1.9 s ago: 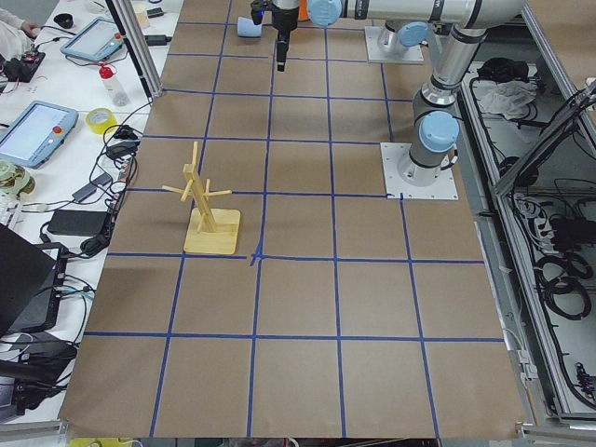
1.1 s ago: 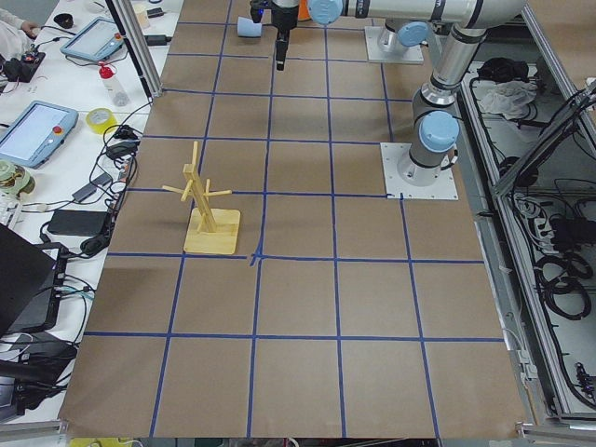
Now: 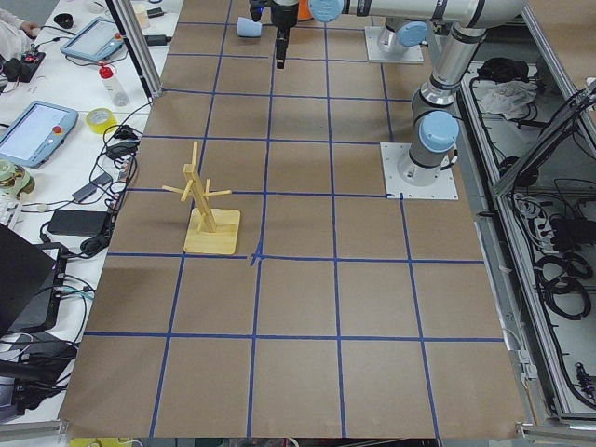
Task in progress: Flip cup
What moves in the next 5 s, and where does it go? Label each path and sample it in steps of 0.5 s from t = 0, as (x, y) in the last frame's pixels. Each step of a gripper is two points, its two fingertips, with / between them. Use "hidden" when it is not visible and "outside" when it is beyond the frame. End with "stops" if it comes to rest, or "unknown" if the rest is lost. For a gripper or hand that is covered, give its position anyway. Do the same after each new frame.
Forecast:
light blue cup: (249, 27) (249, 27) (249, 27) (249, 27) (249, 27) (249, 27) (249, 27) (249, 30) (250, 47) (252, 65) (254, 81)
robot's right gripper: outside outside outside outside (251, 13)/(254, 3) (248, 28)/(251, 17) (248, 35)/(250, 25) (246, 32)/(248, 23) (247, 44)/(243, 35) (258, 71)/(246, 62) (264, 86)/(247, 82)

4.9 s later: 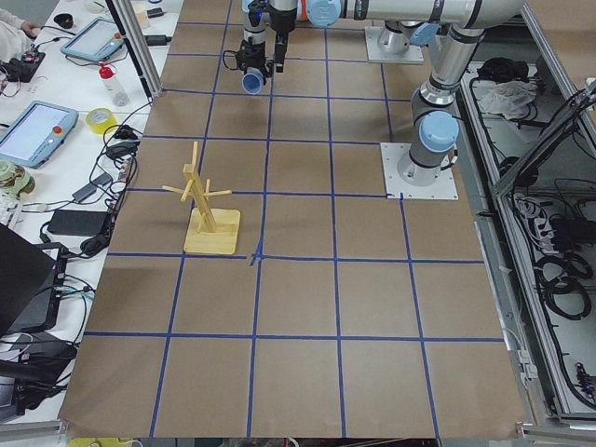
light blue cup: (253, 80) (257, 87) (260, 94) (263, 100) (264, 101) (264, 101) (264, 101) (264, 101) (264, 101) (264, 100) (261, 95)
robot's left gripper: (280, 74)/(282, 57) (280, 73)/(282, 57) (280, 74)/(282, 57) (280, 74)/(282, 57) (277, 77)/(280, 59) (273, 90)/(276, 68) (267, 101)/(270, 79) (269, 106)/(271, 83) (267, 108)/(268, 87) (266, 99)/(266, 84) (264, 92)/(264, 88)
robot's right gripper: (264, 85)/(247, 80) (268, 96)/(250, 95) (273, 96)/(252, 95) (278, 76)/(257, 75) (281, 32)/(259, 27) (284, 5)/outside outside outside outside stops

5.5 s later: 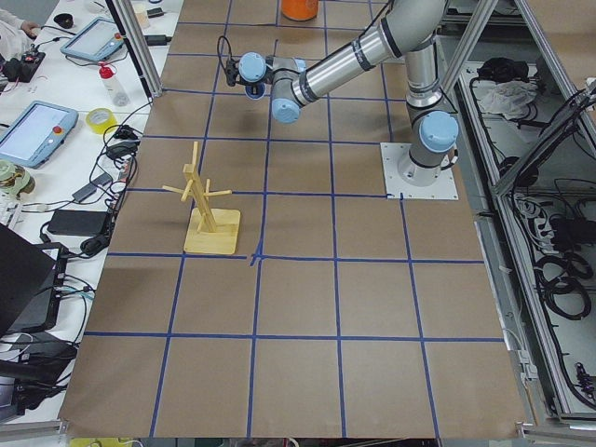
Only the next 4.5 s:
light blue cup: (255, 86) (245, 96) (234, 107) (228, 120) (226, 136) (224, 151) stops
robot's left gripper: (256, 81)/(256, 79) (246, 86)/(246, 85) (236, 100)/(236, 99) (228, 121)/(228, 120) (228, 137)/(229, 136) (230, 141)/(231, 139) (225, 138)/(234, 122) (238, 111)/(246, 94) (259, 81)/(263, 63) (269, 75)/(271, 58)

